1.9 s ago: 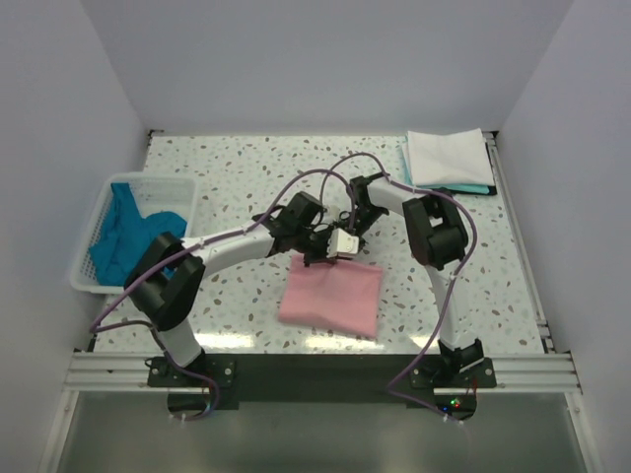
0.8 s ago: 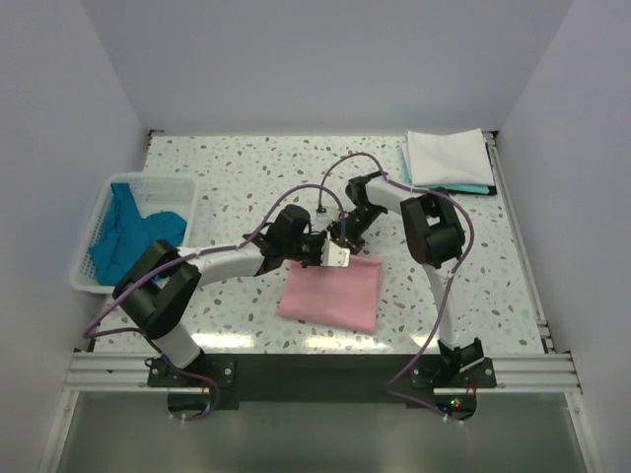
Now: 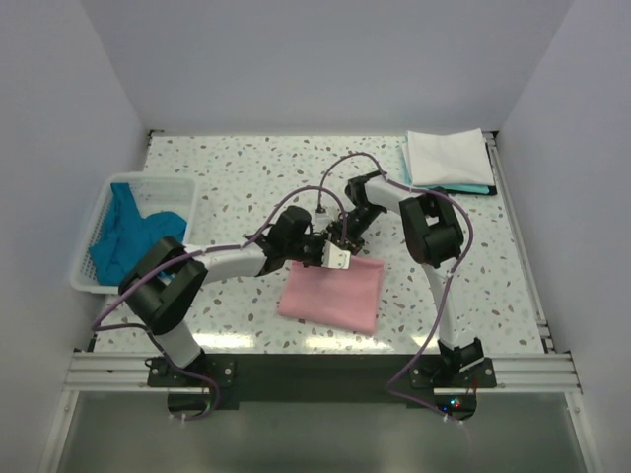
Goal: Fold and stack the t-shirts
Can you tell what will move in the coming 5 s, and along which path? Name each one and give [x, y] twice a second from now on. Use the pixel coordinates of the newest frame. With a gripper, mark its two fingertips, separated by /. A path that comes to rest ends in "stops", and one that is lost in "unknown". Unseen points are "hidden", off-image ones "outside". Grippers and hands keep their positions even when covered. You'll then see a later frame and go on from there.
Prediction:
folded pink t-shirt: [332, 290] [332, 290] [332, 290] [332, 290] [332, 290] [334, 288] [335, 285] [330, 266] [327, 259] [324, 254] [324, 252]
robot's left gripper: [338, 249]/[337, 258] [311, 219]/[313, 233] [298, 231]/[302, 244] [300, 236]/[304, 248] [302, 243]/[305, 253] [305, 246]/[305, 246] [306, 248]/[306, 248] [296, 228]/[296, 228] [271, 197]/[290, 211] [309, 266]/[318, 271] [305, 274]/[310, 270]
robot's right gripper: [337, 270]/[338, 269] [337, 235]/[342, 226] [367, 253]/[373, 245] [369, 257]/[374, 250] [373, 262]/[377, 256] [379, 256]/[379, 256] [386, 264]/[386, 264] [376, 240]/[376, 240] [360, 226]/[376, 210] [327, 261]/[343, 266] [322, 264]/[335, 278]

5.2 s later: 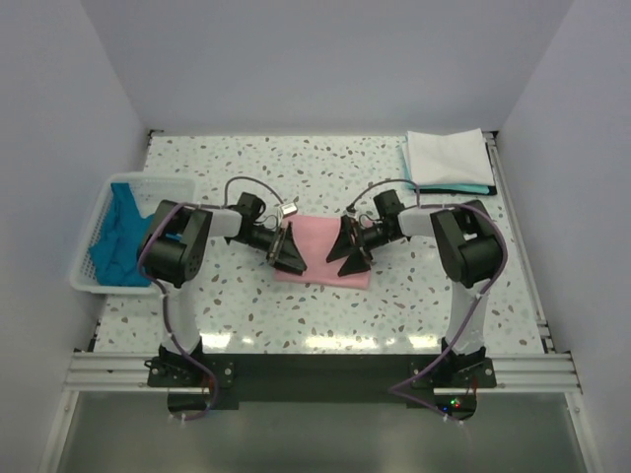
robot's left gripper: [302, 272]/[307, 267] [301, 264]/[309, 268] [290, 274]/[297, 269] [301, 223]/[309, 222] [302, 221]/[312, 215] [284, 193]/[301, 199] [338, 244]/[341, 269] [362, 273]/[360, 289] [368, 274]/[368, 274] [365, 262]/[365, 262] [366, 257]/[366, 257]
robot's right gripper: [328, 261]/[339, 274] [326, 266]/[340, 276] [339, 277]/[353, 289] [333, 228]/[342, 233] [338, 222]/[347, 231] [342, 199]/[354, 203] [377, 211]/[400, 208] [381, 235]/[405, 239] [375, 245]/[397, 260] [362, 235]/[379, 257] [342, 230]/[354, 247]

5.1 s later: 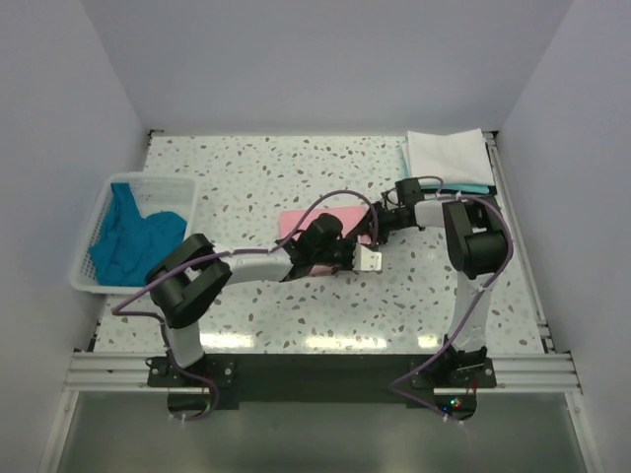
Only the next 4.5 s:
folded pink t-shirt: [325, 240] [347, 205] [377, 183] [399, 162] [409, 145] [415, 134] [422, 137] [431, 143] [442, 150] [448, 156]
robot's left gripper: [366, 257]/[366, 258] [351, 236]/[353, 271] [333, 248]/[337, 282] [329, 249]/[333, 283] [324, 249]/[328, 284] [323, 248]/[327, 283] [321, 248]/[326, 282] [324, 247]/[329, 281] [318, 240]/[326, 271] [262, 194]/[286, 216]
robot's right gripper: [346, 237]/[350, 242] [368, 202]/[369, 202] [400, 165]/[401, 165] [415, 149]/[416, 149] [421, 134]/[422, 134] [430, 120]/[431, 119] [441, 123]/[442, 123] [453, 129]/[454, 129] [456, 134]/[488, 124] [460, 109]/[500, 100]

